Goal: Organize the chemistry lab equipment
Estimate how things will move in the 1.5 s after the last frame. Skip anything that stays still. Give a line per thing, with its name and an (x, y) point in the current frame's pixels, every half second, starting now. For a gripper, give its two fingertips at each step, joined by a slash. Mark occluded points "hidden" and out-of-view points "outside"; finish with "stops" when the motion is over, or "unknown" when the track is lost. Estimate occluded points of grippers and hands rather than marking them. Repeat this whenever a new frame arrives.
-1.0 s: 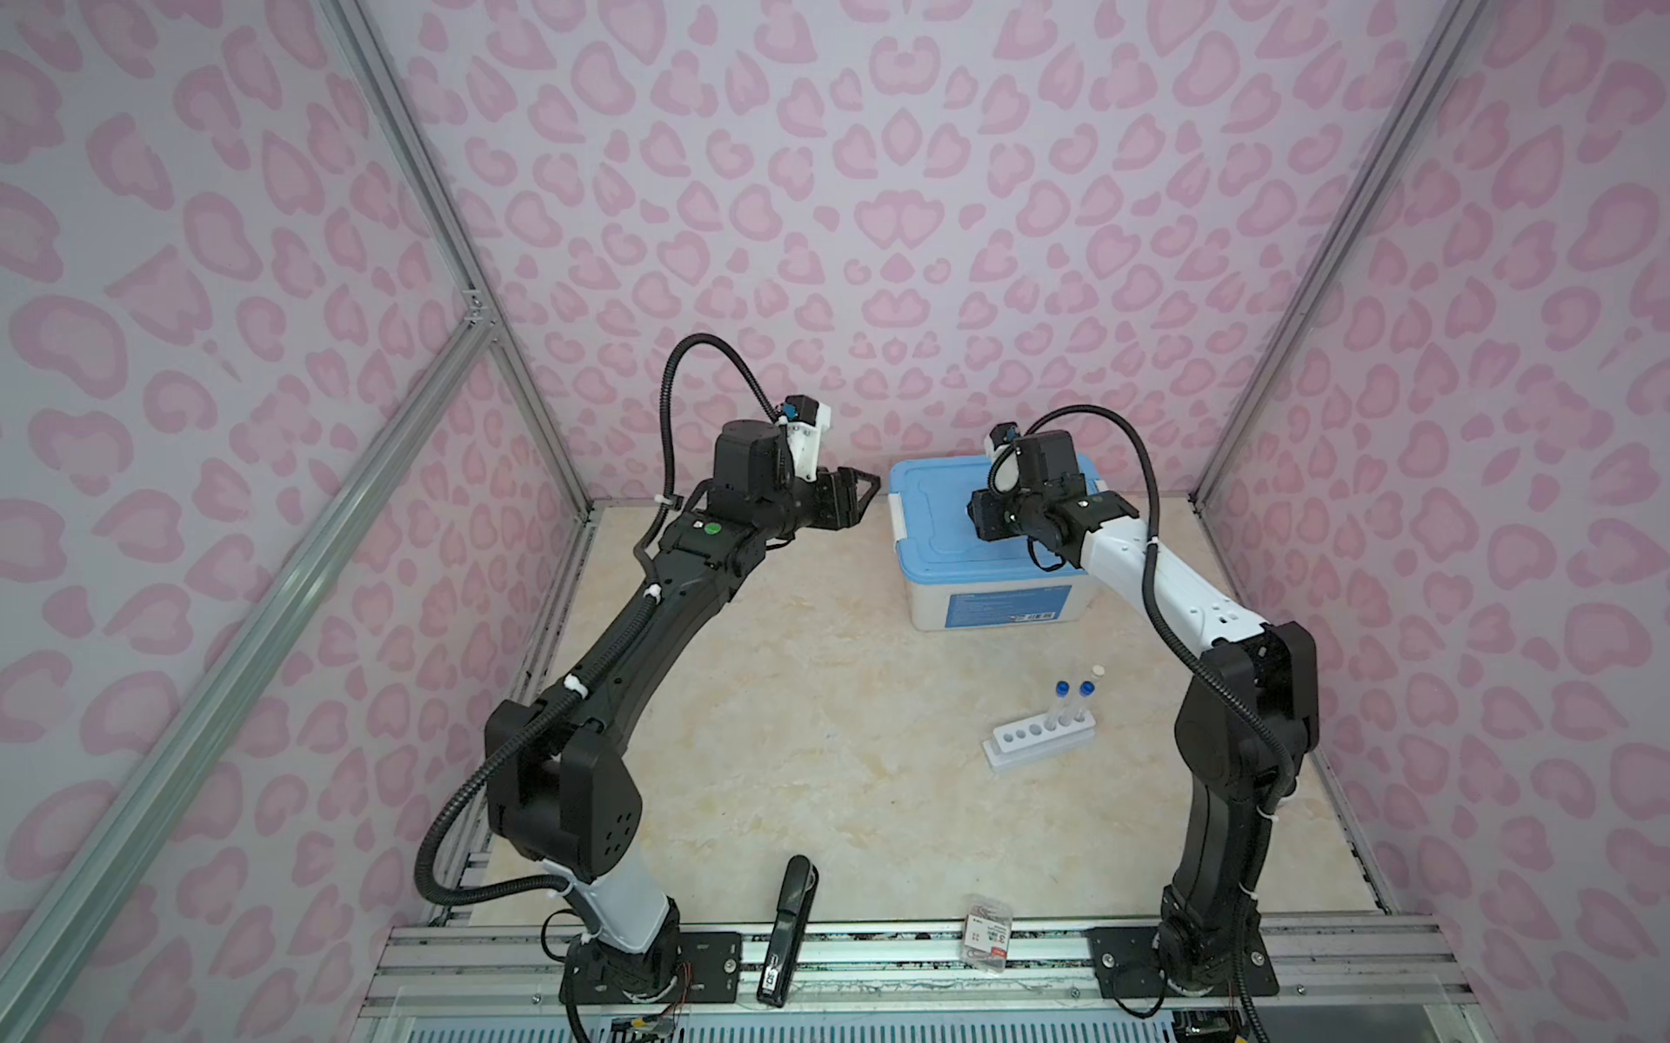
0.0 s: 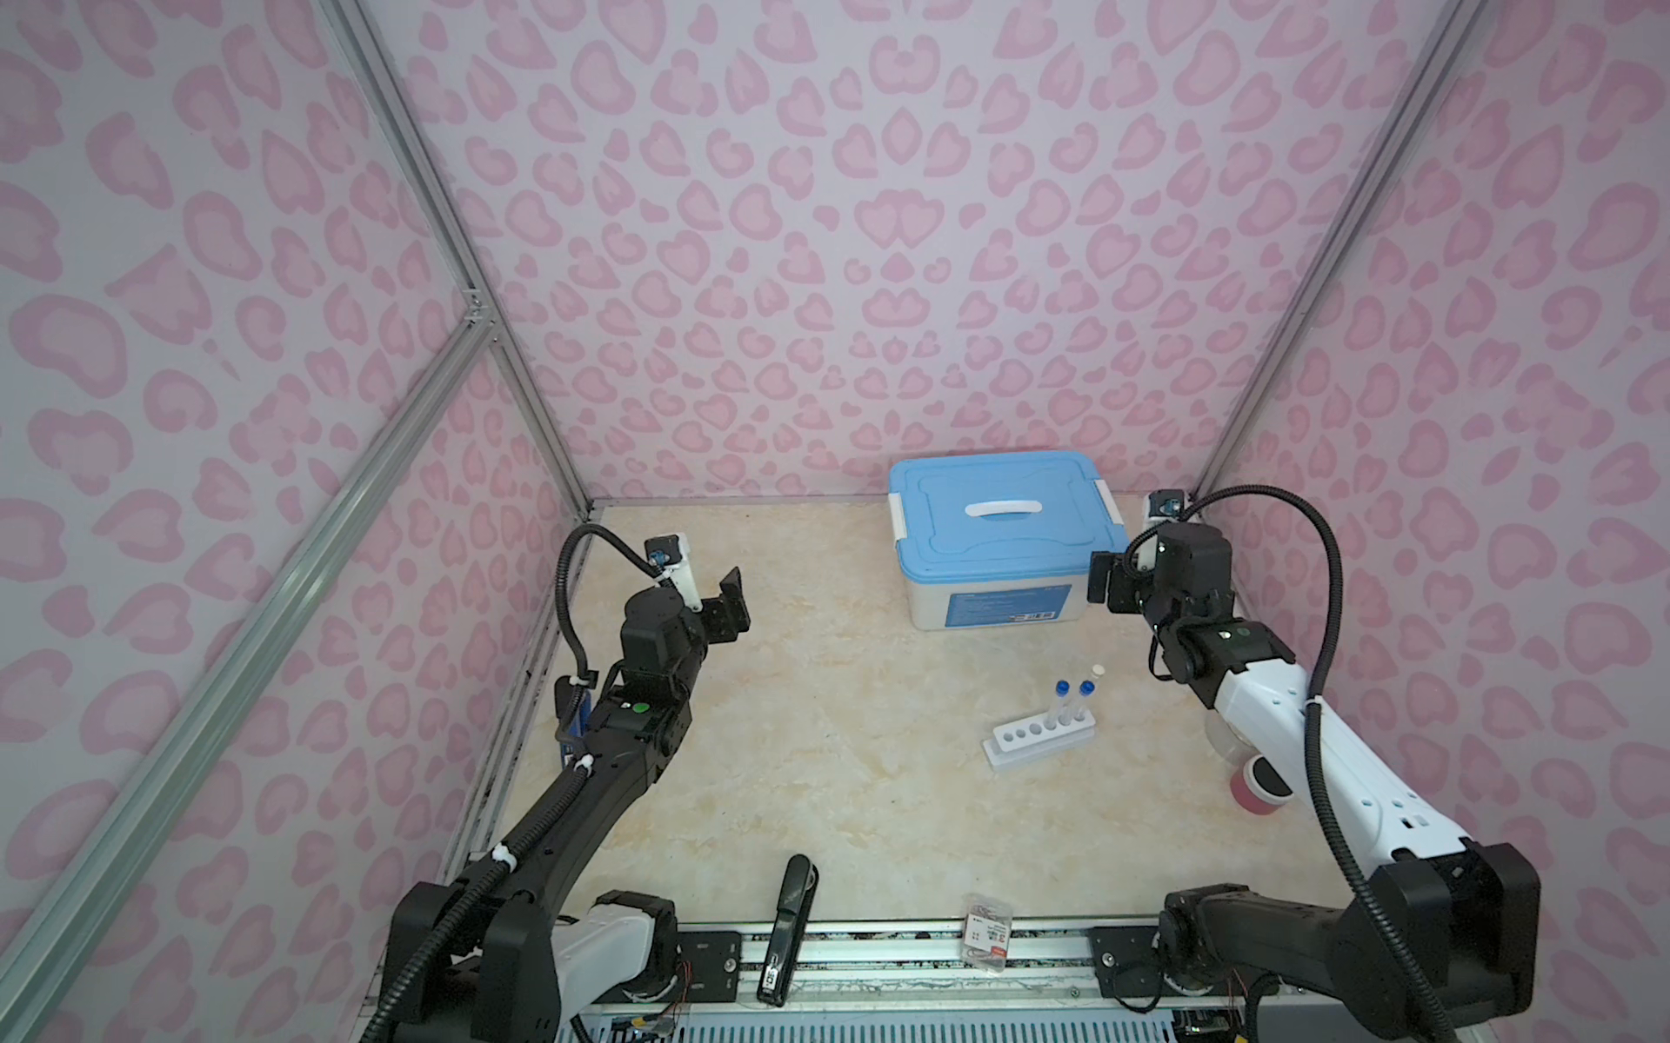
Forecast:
robot's left gripper: (681, 578)/(736, 572) (629, 626)/(683, 612) (621, 633)/(675, 620) (641, 641)/(693, 633)
robot's right gripper: (1099, 558)/(1174, 560) (1165, 622)/(1237, 650) (1143, 640)/(1211, 664) (1118, 635)/(1186, 650)

